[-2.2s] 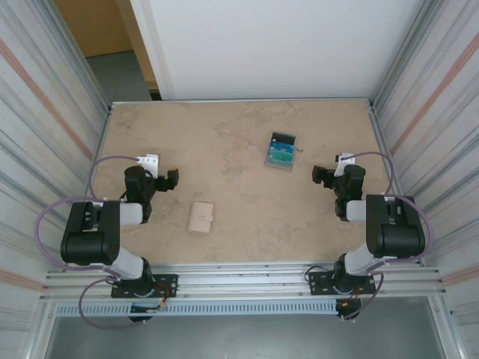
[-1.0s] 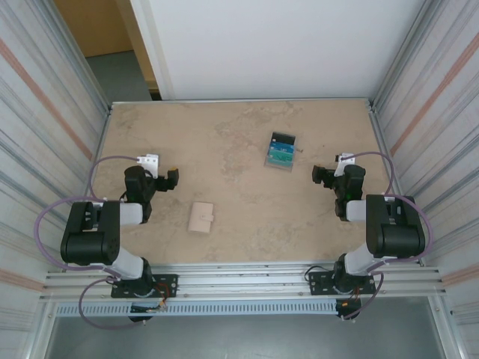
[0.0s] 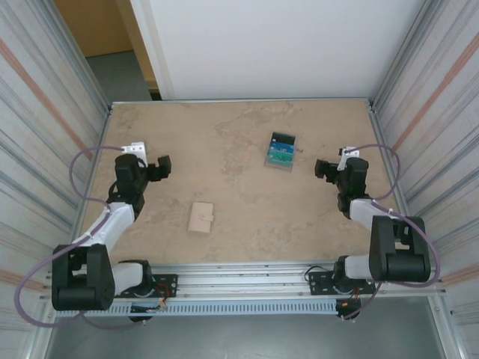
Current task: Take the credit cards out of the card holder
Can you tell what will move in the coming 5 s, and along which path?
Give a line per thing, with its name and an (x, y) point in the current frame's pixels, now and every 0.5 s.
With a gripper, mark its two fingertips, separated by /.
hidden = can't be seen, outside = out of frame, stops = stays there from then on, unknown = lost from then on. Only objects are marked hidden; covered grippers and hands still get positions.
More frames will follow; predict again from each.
robot's left gripper: (137, 158)/(163, 155) (175, 194)/(201, 195) (185, 218)/(211, 222) (191, 218)/(217, 223) (196, 217)/(216, 220) (201, 204)/(220, 209) (199, 206)/(224, 213) (195, 214)/(219, 222) (203, 213)/(219, 219) (206, 205)/(220, 210) (209, 200)/(223, 205)
robot's right gripper: (321, 159)/(347, 161) (326, 162)/(352, 169) (331, 171)/(358, 181) (328, 173)/(354, 182) (316, 169)/(342, 178) (271, 179)/(292, 187) (251, 180)/(272, 187) (252, 180)/(273, 187) (252, 181)/(274, 188) (232, 184)/(248, 193) (220, 185)/(231, 192)

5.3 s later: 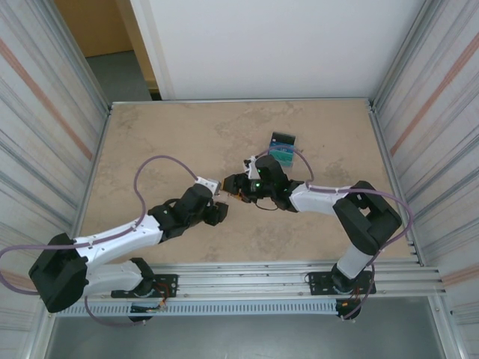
pink card holder: (223, 197) (232, 186) (239, 182) (238, 184) (234, 183) (228, 180) (223, 178) stops
robot's left gripper: (211, 199)/(225, 203) (207, 190)/(231, 197) (206, 179)/(221, 183) (225, 184)/(233, 188) (230, 189)/(234, 193) (229, 190)/(230, 191) (216, 183)/(218, 184) stops
robot's right gripper: (219, 187)/(226, 191) (228, 182)/(229, 183) (243, 173)/(244, 173) (242, 175)/(243, 176) (239, 173)/(240, 174) (234, 173)/(239, 173) (232, 174)/(243, 174) (220, 173)/(230, 172) (214, 175)/(224, 174) (220, 174)/(223, 174) (222, 174)/(222, 174)

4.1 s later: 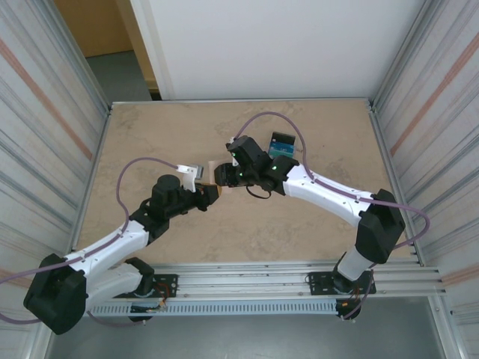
robot's right gripper: (214, 175)/(224, 174) (221, 174)/(223, 174) (222, 174)/(222, 174) (223, 174)/(223, 174) (223, 174)/(223, 174) (224, 174)/(225, 174) (230, 174)/(231, 174) (242, 175)/(244, 175) (238, 173)/(245, 173) (239, 173)/(244, 170) (249, 176)/(255, 167)

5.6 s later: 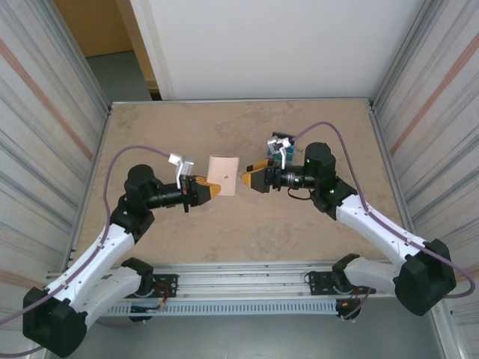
pink card holder: (222, 175) (222, 177) (222, 177) (223, 177) (227, 176) (232, 175) stops
robot's left gripper: (218, 183)/(219, 185) (217, 186)/(218, 188) (217, 185)/(218, 187) (219, 184)/(220, 186) (220, 179)/(226, 189) (224, 179)/(232, 187) (224, 177)/(237, 184) (227, 177)/(236, 181) (228, 178)/(232, 180) stops
robot's right gripper: (242, 177)/(246, 169) (238, 176)/(240, 170) (235, 180)/(236, 177) (233, 180)/(233, 180) (238, 177)/(238, 176) (242, 175)/(242, 175) (244, 177)/(245, 177) (246, 178)/(246, 178) (245, 178)/(246, 178) (232, 190)/(246, 181) (232, 196)/(250, 182)

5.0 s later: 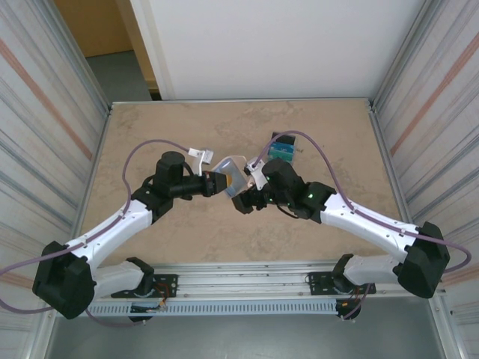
robot's right gripper: (232, 196)/(250, 182) (229, 193)/(246, 179) (231, 191)/(244, 180) (235, 189)/(243, 183) (238, 187)/(243, 184) (239, 186)/(244, 183) (242, 183)/(245, 181) (245, 177)/(250, 175) (253, 172)/(274, 165) (244, 193)/(268, 178) (240, 192)/(264, 178)

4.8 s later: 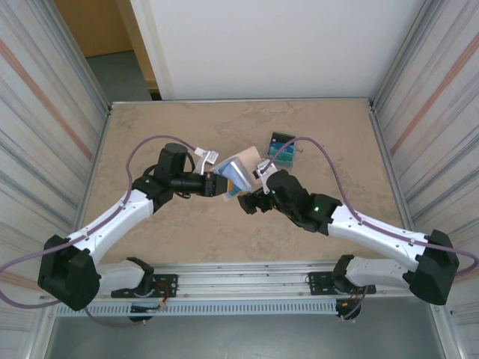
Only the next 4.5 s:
pink card holder: (239, 173) (239, 173) (241, 177) (241, 182) (242, 186) (242, 189) (242, 186) (241, 182) (240, 182) (239, 189)
robot's left gripper: (232, 184)/(233, 184) (232, 184)/(233, 184) (233, 188)/(235, 188) (233, 191)/(234, 191) (232, 196)/(233, 196) (232, 199)/(233, 199) (231, 196)/(233, 197) (228, 196)/(231, 196) (229, 190)/(229, 190) (225, 196)/(226, 196)
robot's right gripper: (240, 193)/(264, 178) (247, 183)/(273, 172) (258, 174)/(280, 170) (259, 173)/(277, 171) (256, 176)/(270, 171) (248, 182)/(257, 177) (251, 178)/(252, 178) (253, 174)/(253, 174) (253, 175)/(254, 175) (265, 178)/(269, 179)

